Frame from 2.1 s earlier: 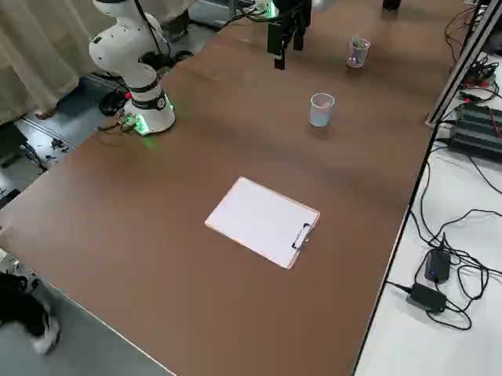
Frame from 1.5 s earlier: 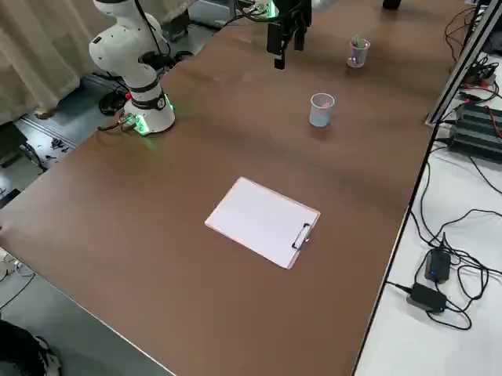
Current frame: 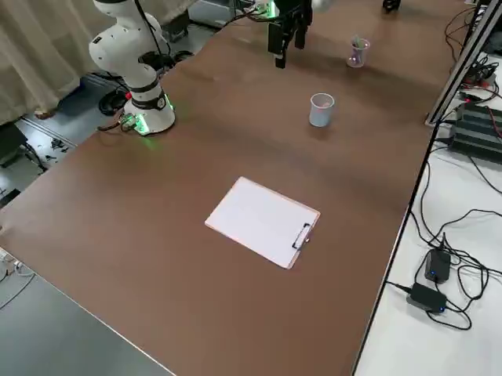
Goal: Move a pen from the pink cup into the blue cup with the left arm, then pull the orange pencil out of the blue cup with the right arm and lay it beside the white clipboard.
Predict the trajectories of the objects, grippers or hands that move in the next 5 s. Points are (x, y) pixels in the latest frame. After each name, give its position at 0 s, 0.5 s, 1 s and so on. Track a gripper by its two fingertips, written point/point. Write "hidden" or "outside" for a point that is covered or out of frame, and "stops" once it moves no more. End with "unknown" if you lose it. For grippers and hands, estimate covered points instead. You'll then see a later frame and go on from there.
blue pen: (358, 53) (358, 53) (358, 53) (358, 53) (358, 53) (358, 53) (359, 53) (359, 53) (360, 53) (364, 40) (365, 30)
right gripper: (385, 11)/(389, 13) (373, 31)/(377, 33) (367, 42)/(370, 44) (364, 48)/(367, 49) (365, 48)/(368, 50) (365, 49)/(368, 50) (366, 48)/(368, 49) (366, 47)/(369, 48) (367, 46)/(369, 46) (372, 33)/(375, 34) (374, 20)/(377, 21)

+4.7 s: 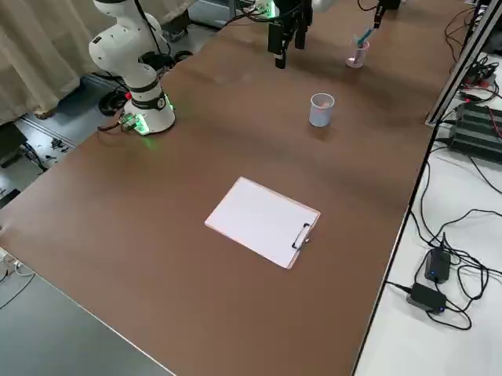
blue pen: (366, 34) (364, 27) (353, 41) (342, 56) (331, 70) (329, 81) (324, 101) (321, 112) stops
left gripper: (281, 68)/(300, 49) (281, 68)/(300, 49) (281, 68)/(300, 49) (281, 68)/(300, 49) (281, 68)/(300, 49) (281, 68)/(300, 49) (281, 68)/(300, 49) (285, 72)/(299, 55) (296, 81)/(299, 69) (307, 90)/(301, 83) (320, 103)/(317, 94)
right gripper: (375, 27)/(378, 28) (373, 16)/(376, 16) (362, 28)/(365, 29) (350, 41)/(354, 41) (339, 53)/(342, 54) (336, 65)/(340, 66) (334, 64)/(339, 65) (333, 63)/(338, 65) outside outside outside

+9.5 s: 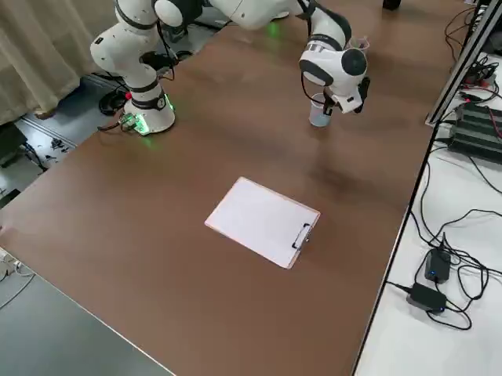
orange pencil: (321, 110) (321, 106) (321, 102) (321, 98) (322, 92) (319, 94) (301, 123) (283, 153) (280, 166) (286, 173) (292, 177)
left gripper: (326, 114)/(326, 108) (327, 111)/(327, 105) (327, 107)/(327, 101) (328, 103)/(327, 97) (329, 96)/(328, 91) (327, 96)/(326, 91) (311, 125)/(309, 119) (295, 153)/(292, 148) (294, 167)/(292, 162) (302, 175)/(300, 170) (310, 181)/(309, 176)

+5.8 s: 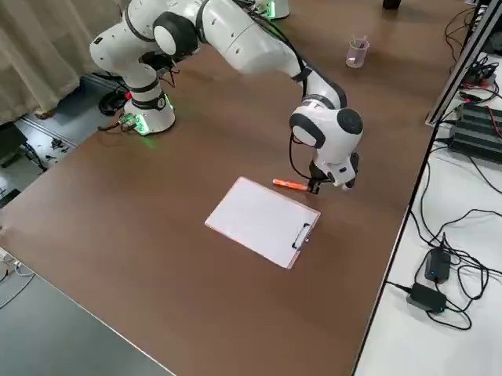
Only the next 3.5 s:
left gripper: (311, 192)/(311, 186) (318, 164)/(316, 156) (324, 135)/(321, 126) (321, 104)/(323, 92) (303, 68)/(321, 51) (298, 53)/(320, 35) stops

